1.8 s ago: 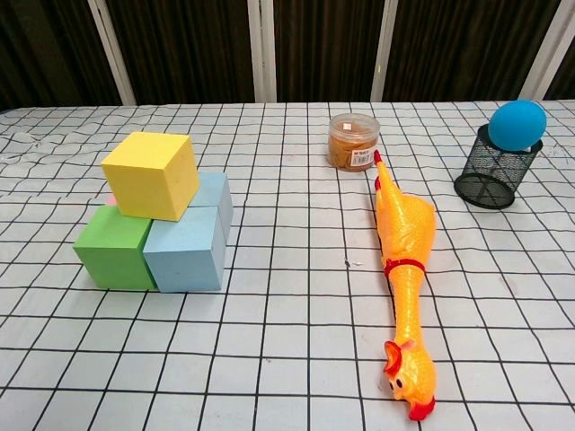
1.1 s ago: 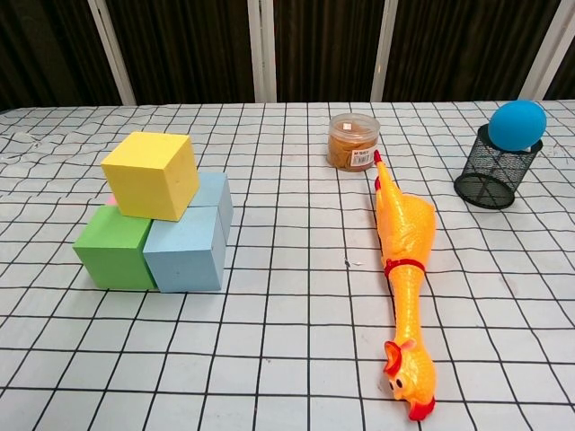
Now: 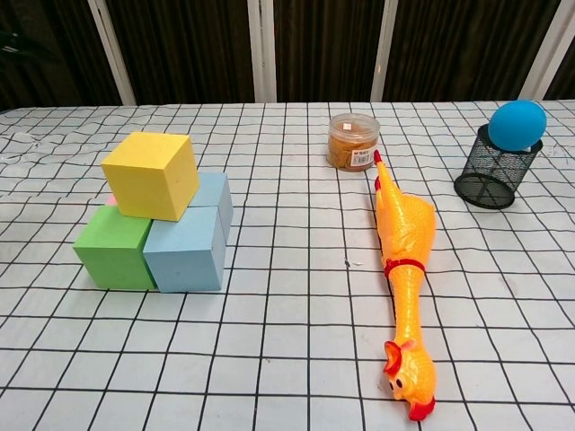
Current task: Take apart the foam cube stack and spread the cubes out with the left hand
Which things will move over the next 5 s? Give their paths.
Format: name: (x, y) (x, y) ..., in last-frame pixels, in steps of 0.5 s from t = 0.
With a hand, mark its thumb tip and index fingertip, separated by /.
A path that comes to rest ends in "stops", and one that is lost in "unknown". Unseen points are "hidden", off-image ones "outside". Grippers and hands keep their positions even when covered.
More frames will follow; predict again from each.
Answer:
yellow foam cube: (153, 175) (153, 175) (143, 161) (134, 139) (93, 86) (162, 150) stops
pink foam cube: (146, 207) (146, 207) (146, 207) (146, 207) (146, 207) (146, 207) (146, 207) (146, 207) (147, 207) (160, 207) (172, 204)
light blue foam cube: (199, 208) (199, 208) (199, 208) (199, 208) (199, 208) (199, 208) (199, 208) (199, 208) (200, 208) (214, 208) (227, 207)
left five-fingered robot hand: (0, 135)/(59, 60) (84, 188)/(151, 99) (118, 180)/(166, 117) (146, 163)/(176, 122) (111, 112)/(136, 74) (137, 133)/(159, 59) (61, 181)/(84, 105) (8, 230)/(42, 149) (49, 270)/(121, 181) (83, 272)/(153, 184) (93, 269)/(164, 180)

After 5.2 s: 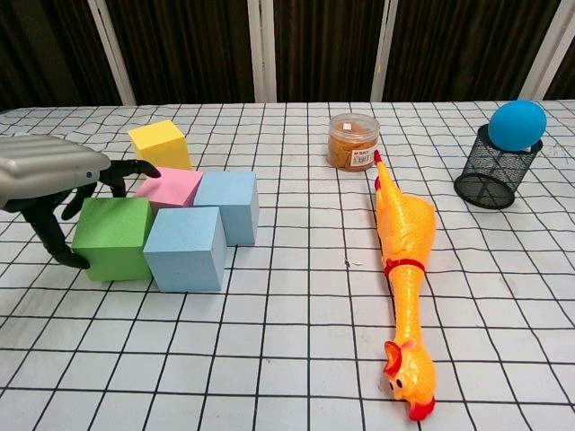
green foam cube: (115, 239) (86, 233) (71, 241) (138, 195) (135, 161) (123, 156) (139, 183) (172, 219) (222, 236) (172, 157) (141, 172)
pink foam cube: (170, 202) (167, 200) (167, 200) (200, 179) (193, 170) (185, 178) (205, 184) (220, 189) (230, 194) (205, 154) (211, 146)
light blue foam cube: (187, 250) (187, 250) (187, 250) (208, 238) (212, 236) (212, 236) (217, 236) (246, 243) (303, 261) stops
light blue foam cube: (227, 207) (227, 207) (227, 207) (241, 201) (243, 199) (245, 199) (256, 200) (277, 201) (293, 199) stops
left five-fingered robot hand: (89, 266)/(160, 176) (59, 260)/(129, 167) (39, 267)/(120, 171) (113, 223)/(174, 138) (115, 188)/(168, 109) (103, 184)/(157, 103) (117, 213)/(173, 123) (148, 249)/(209, 155) (196, 268)/(260, 168) (149, 183)/(213, 102) (114, 206)/(175, 98)

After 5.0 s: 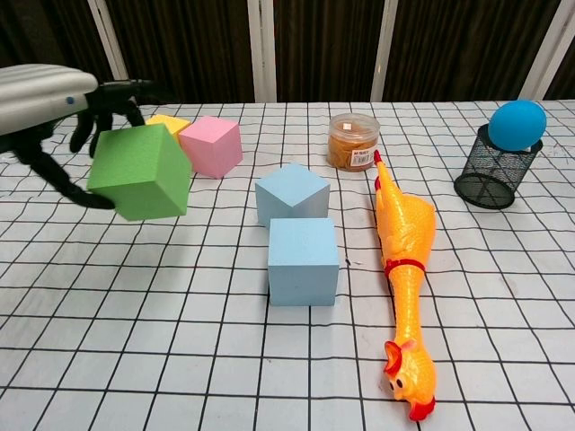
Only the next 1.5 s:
green foam cube: (141, 172) (104, 228) (160, 237) (160, 239)
left five-fingered robot hand: (114, 206)/(175, 98) (44, 254)/(121, 147) (66, 252)/(137, 146) outside

